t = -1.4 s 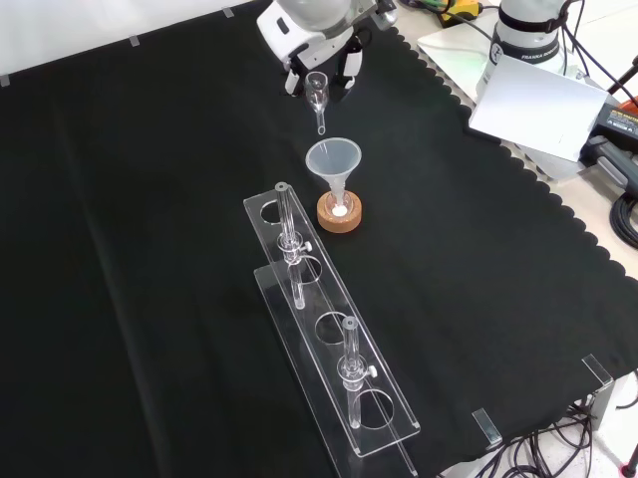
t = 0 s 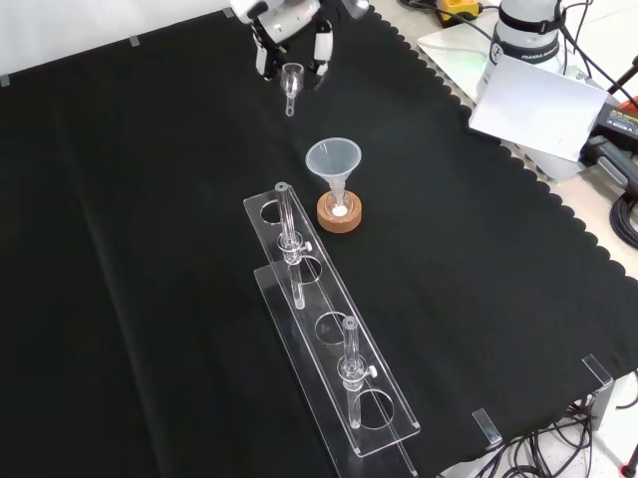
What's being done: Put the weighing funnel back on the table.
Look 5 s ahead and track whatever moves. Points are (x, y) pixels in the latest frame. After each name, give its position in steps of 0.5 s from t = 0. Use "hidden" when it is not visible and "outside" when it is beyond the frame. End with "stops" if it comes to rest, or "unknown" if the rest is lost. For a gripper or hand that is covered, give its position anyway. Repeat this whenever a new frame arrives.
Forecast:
glass weighing funnel: (291, 86) (275, 73) (275, 97) (266, 119) (257, 136) (248, 151) (243, 167) (243, 178) (241, 185) stops
robot's hand: (291, 78) (275, 62) (277, 95) (268, 117) (260, 130) (249, 147) (244, 163) (244, 173) (242, 181) stops

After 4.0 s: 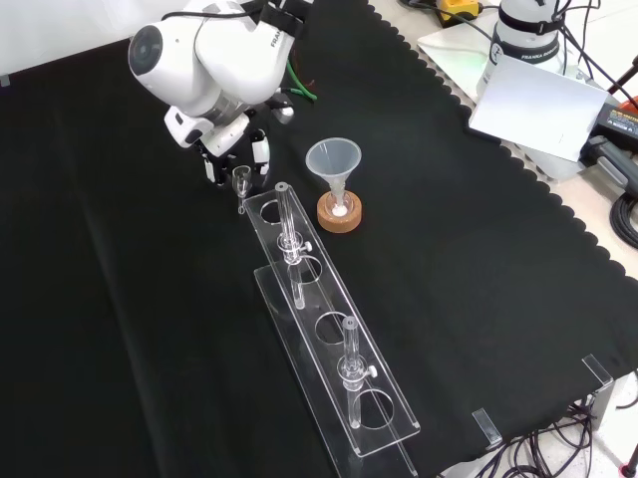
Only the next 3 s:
robot's hand: (242, 181) (241, 183) (240, 184) (244, 183) (234, 184) (229, 178) (231, 153)

